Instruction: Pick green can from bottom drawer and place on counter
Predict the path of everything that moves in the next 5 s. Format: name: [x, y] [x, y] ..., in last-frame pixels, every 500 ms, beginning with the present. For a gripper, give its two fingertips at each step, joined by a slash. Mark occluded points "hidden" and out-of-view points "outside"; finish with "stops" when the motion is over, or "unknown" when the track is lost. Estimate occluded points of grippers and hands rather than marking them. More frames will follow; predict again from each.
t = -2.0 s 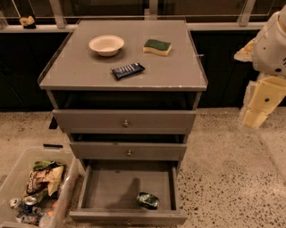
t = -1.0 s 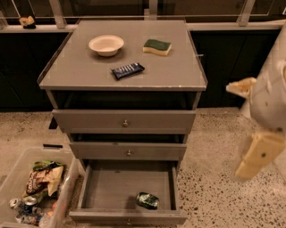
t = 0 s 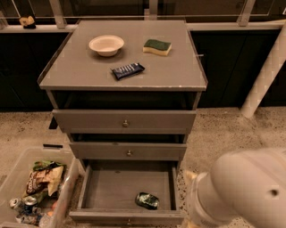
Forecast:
robot gripper with yellow fingers: [182, 226]/[186, 172] [186, 226]/[191, 183] [182, 217]/[188, 173] [175, 201]/[181, 152] [172, 195]/[178, 146] [168, 206]/[174, 155] [161, 211]/[167, 162] [157, 209]/[162, 165] [155, 206]/[158, 163] [147, 196]/[150, 159] [145, 199]/[151, 164]

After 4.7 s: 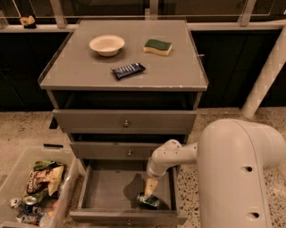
robot gripper with yellow fingers: [147, 196]/[150, 159] [144, 200]/[151, 166] [141, 201]/[150, 169] [141, 203]/[150, 172] [143, 206]/[151, 178] [145, 206]/[153, 181] [150, 206]/[157, 181] [150, 207]/[157, 182] [150, 208]/[155, 183] [148, 213]/[151, 192] [147, 212]/[149, 195]

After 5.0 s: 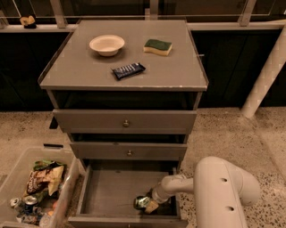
green can: [145, 204] [145, 203] [145, 202] [145, 201] [149, 197] [154, 188] [157, 169] [159, 167] hidden hidden hidden
robot gripper with yellow fingers: [147, 212]/[149, 195] [147, 211]/[149, 194] [147, 210]/[148, 194] [147, 209]/[148, 194] [150, 206]/[152, 191] [155, 197]/[157, 181] [159, 179]/[160, 163] [160, 174]/[162, 158] [158, 170]/[161, 152] [161, 165]/[165, 147] [164, 161]/[169, 142]

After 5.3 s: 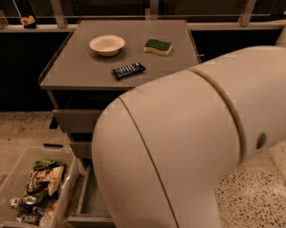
green can: hidden [179, 137] [190, 143] [202, 142] [241, 138] [235, 138] [228, 137] [220, 148] [217, 152] [189, 150] [176, 149]
robot gripper with yellow fingers: [166, 158]/[172, 138] [175, 151]/[187, 132] [188, 156]/[204, 137] [199, 154]/[218, 135] [235, 151]/[259, 133] [230, 151]/[252, 132] [225, 151]/[244, 130] [219, 161]/[234, 140] [215, 164]/[231, 144] [191, 161]/[200, 142] [179, 159]/[186, 139]

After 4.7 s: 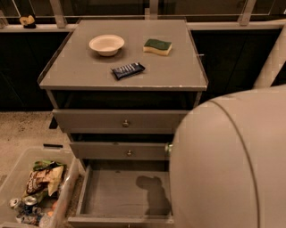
green can: [180, 149] [174, 148] [169, 148] [165, 144] [164, 137] [162, 136] [156, 133] [150, 127] [145, 115] [141, 103] [140, 89]
robot gripper with yellow fingers: [183, 160]/[190, 141] [177, 159]/[184, 138] [172, 157]/[178, 136] [168, 154]/[173, 132] [168, 147]/[172, 124] [165, 147]/[169, 124] [158, 145]/[162, 120] [152, 139]/[157, 113] [147, 128]/[150, 102] [143, 116]/[146, 89] [143, 102]/[145, 75]

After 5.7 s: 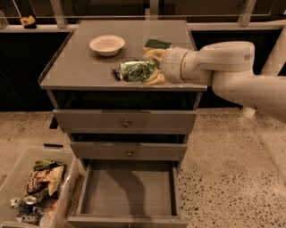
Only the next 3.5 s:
green can: [139, 70] [145, 61] [150, 61] [155, 64] [156, 63] [156, 61] [160, 64] [165, 67]
robot gripper with yellow fingers: [143, 83]/[145, 55] [149, 72]/[150, 47] [154, 72]/[156, 47] [158, 75]/[160, 50] [159, 74]/[161, 49] [159, 73]/[161, 48] [159, 78]/[165, 38] [160, 84]/[169, 28]

